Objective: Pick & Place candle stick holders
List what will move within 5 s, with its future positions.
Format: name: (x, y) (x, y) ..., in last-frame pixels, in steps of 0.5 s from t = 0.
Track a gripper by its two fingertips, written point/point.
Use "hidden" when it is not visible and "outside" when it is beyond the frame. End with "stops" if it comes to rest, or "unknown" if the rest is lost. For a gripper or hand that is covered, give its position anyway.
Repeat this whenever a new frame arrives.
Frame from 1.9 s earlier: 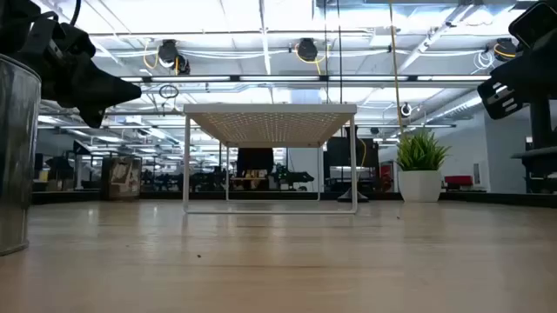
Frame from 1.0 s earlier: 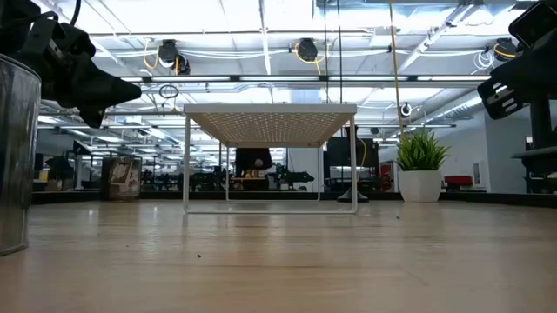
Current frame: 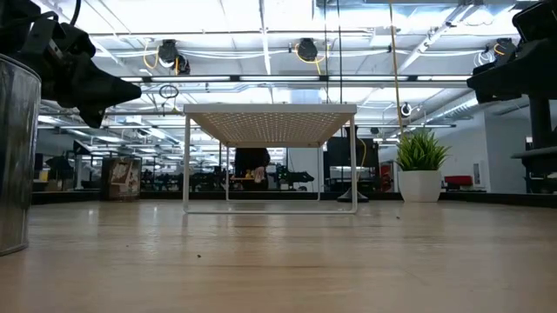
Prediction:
robot's left gripper: (141, 93)/(140, 91) (143, 90)/(142, 88) (136, 26)/(135, 23) (149, 26)/(149, 22) (116, 36)/(117, 32) outside outside outside outside outside outside
robot's right gripper: (473, 100)/(473, 100) (463, 60)/(463, 60) (463, 54)/(463, 54) (463, 44)/(463, 44) (456, 37)/(456, 37) (444, 56)/(444, 56) (444, 56)/(444, 56) (444, 56)/(444, 56) (446, 73)/(446, 73) (455, 71)/(455, 71) (452, 73)/(452, 73)

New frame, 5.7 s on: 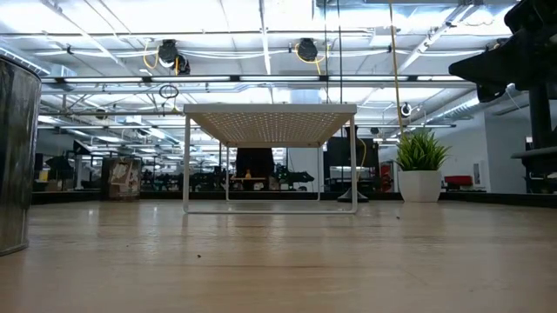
black candlestick holder: hidden hidden hidden hidden hidden (265, 12) (330, 5) (341, 20) (339, 31) (337, 33) (335, 36)
robot's right gripper: (452, 73)/(452, 73) (452, 74)/(452, 74) (451, 66)/(451, 66) (451, 38)/(451, 38) (450, 34)/(450, 34) outside outside outside/(319, 6) (299, 10)/(300, 22) (296, 9)/(296, 10) (297, 13)/(297, 13)

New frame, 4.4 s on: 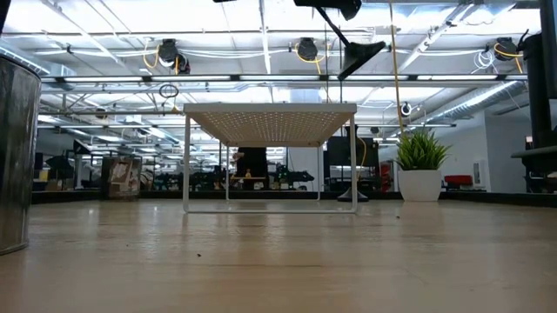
black candlestick holder: (337, 32) (338, 37) (327, 29) (316, 20) (297, 44) (294, 75) (300, 90) (301, 92) (301, 96) (300, 99) (300, 100)
robot's left gripper: outside outside outside (211, 12)/outside (189, 19)/outside (182, 42)/(189, 14) (185, 48)/(192, 20) (185, 49)/(193, 21) (182, 51)/(192, 32) (182, 66)/(192, 47) (183, 82)/(193, 63)
robot's right gripper: (295, 6)/(295, 11) (296, 11)/(296, 12) (304, 26)/(304, 26) outside (287, 23)/(287, 23) (285, 71)/(285, 71) (299, 82)/(299, 83) (298, 84)/(299, 84) (297, 88)/(298, 88) (296, 90)/(297, 91) (296, 95)/(297, 96)

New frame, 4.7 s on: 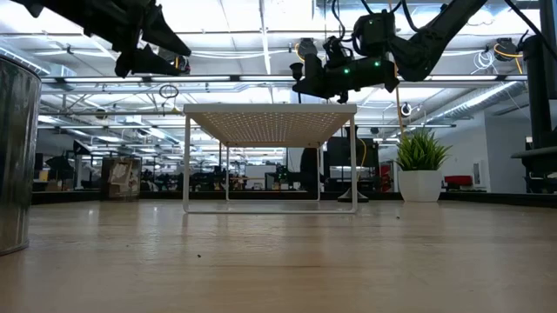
robot's right gripper: (296, 91)/(297, 91) (295, 96)/(298, 97) (292, 92)/(301, 96) (298, 94)/(309, 96) (322, 91)/(330, 93) (362, 130)/(374, 130) (360, 140)/(377, 143) (345, 152)/(363, 156) (342, 161)/(361, 164) (341, 159)/(359, 164) (334, 165)/(352, 171)

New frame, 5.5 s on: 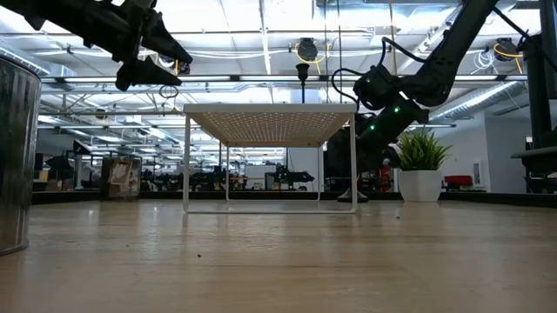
black candlestick holder: (352, 165) (352, 165) (351, 165) (359, 143) (369, 115) (376, 79) (352, 42) (316, 58) (307, 79) stops
robot's right gripper: (336, 171)/(351, 176) (341, 171)/(352, 174) (345, 172)/(348, 173) (348, 172)/(349, 172) (359, 130)/(359, 130) (367, 89)/(367, 89) (335, 40)/(335, 40) (301, 70)/(301, 70) (293, 87)/(293, 87) (295, 90)/(295, 90) (295, 91)/(295, 91)

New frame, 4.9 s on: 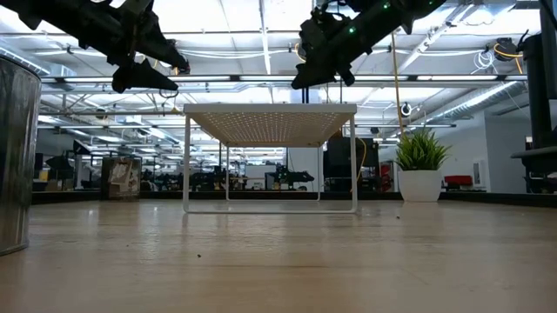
robot's right gripper: (295, 90)/(295, 91) (296, 93)/(297, 94) (293, 89)/(297, 92) (295, 80)/(306, 88) (339, 76)/(345, 83) (427, 45)/(422, 64) (546, 43)/(523, 77) outside outside outside outside

